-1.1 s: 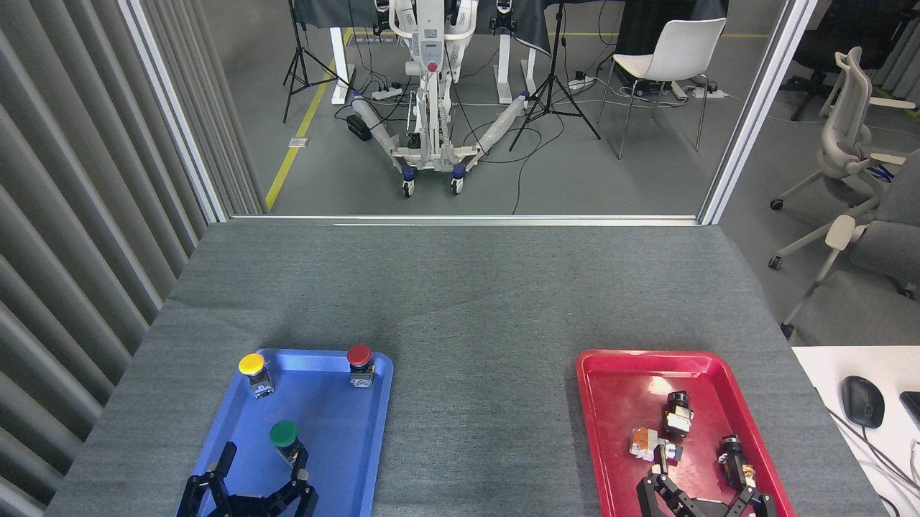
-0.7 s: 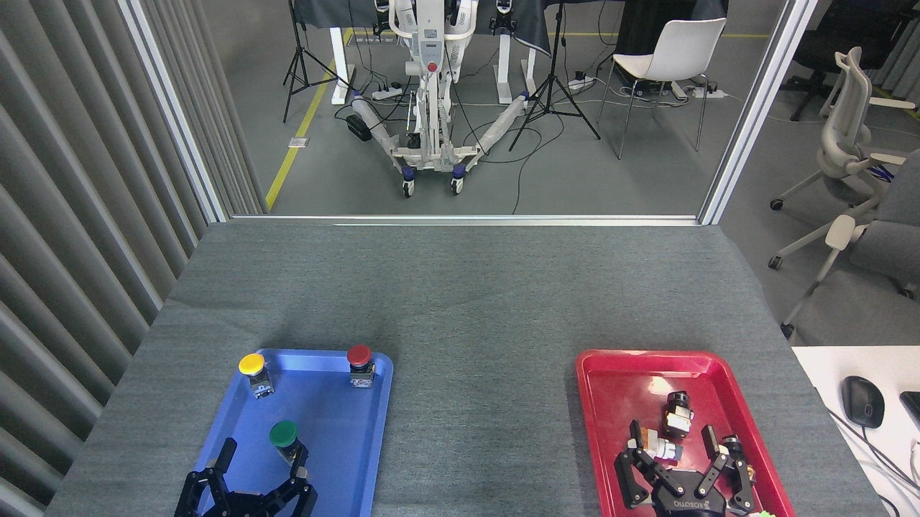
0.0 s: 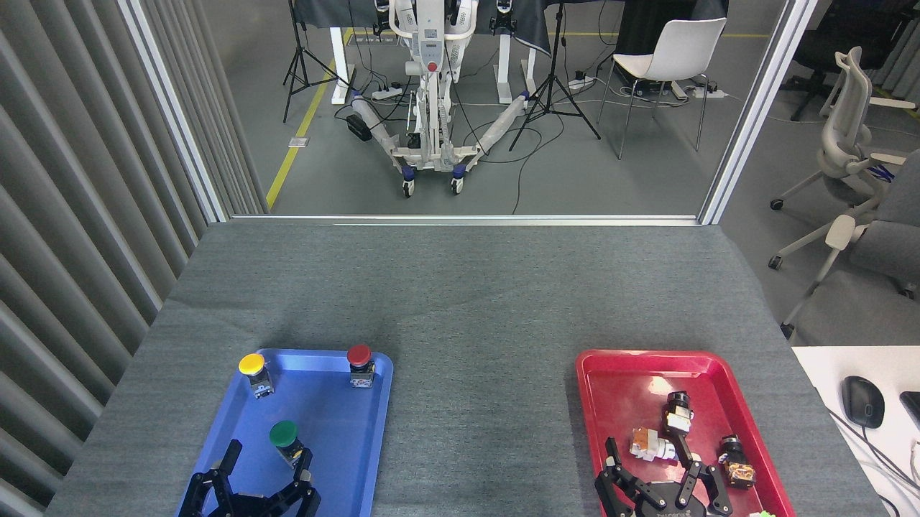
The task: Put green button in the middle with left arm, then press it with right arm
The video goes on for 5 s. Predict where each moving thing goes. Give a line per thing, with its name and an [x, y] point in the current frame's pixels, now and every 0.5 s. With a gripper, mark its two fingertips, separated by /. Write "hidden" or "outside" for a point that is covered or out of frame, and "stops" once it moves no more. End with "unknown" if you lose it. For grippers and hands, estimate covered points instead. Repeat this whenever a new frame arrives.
green push button: [287, 442] [287, 442] [287, 442] [287, 442] [287, 444] [306, 442] [409, 400] [477, 414] [487, 427] stops
robot's left gripper: [236, 436]/[301, 442] [235, 439]/[300, 443] [238, 451]/[302, 453] [243, 453]/[305, 451] [259, 440]/[305, 436] [306, 438]/[306, 438] [392, 373]/[392, 373] [502, 404]/[512, 411] [487, 387]/[533, 417] [287, 380]/[354, 393] [218, 435]/[284, 439]
robot's right gripper: [673, 434]/[611, 438] [700, 439]/[635, 441] [710, 441]/[642, 445] [699, 438]/[630, 441] [698, 438]/[630, 440] [696, 437]/[628, 439] [694, 437]/[626, 439] [689, 438]/[626, 439] [679, 437]/[619, 438] [600, 411]/[599, 411] [485, 398]/[485, 398]

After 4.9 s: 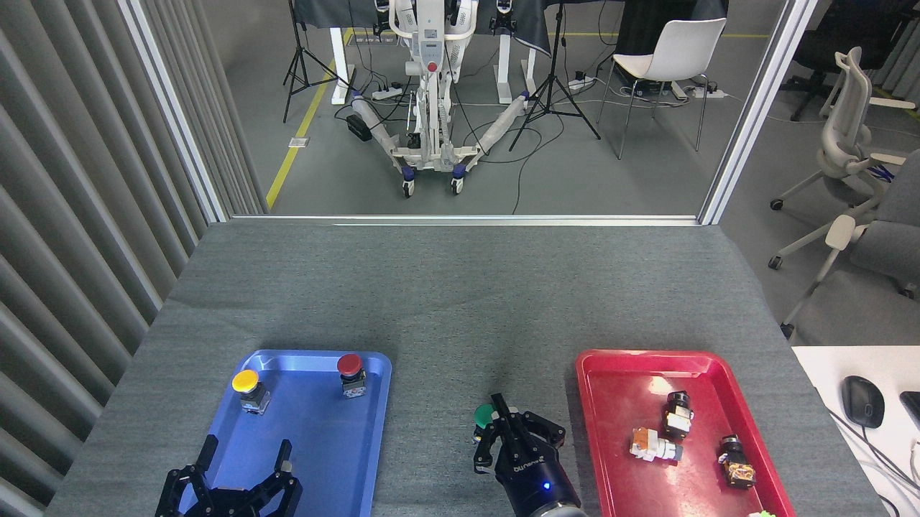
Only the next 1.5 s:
robot's right gripper: [495, 397]/[495, 397] [483, 410]/[481, 411] [542, 365]/[479, 374] [653, 419]/[587, 413]

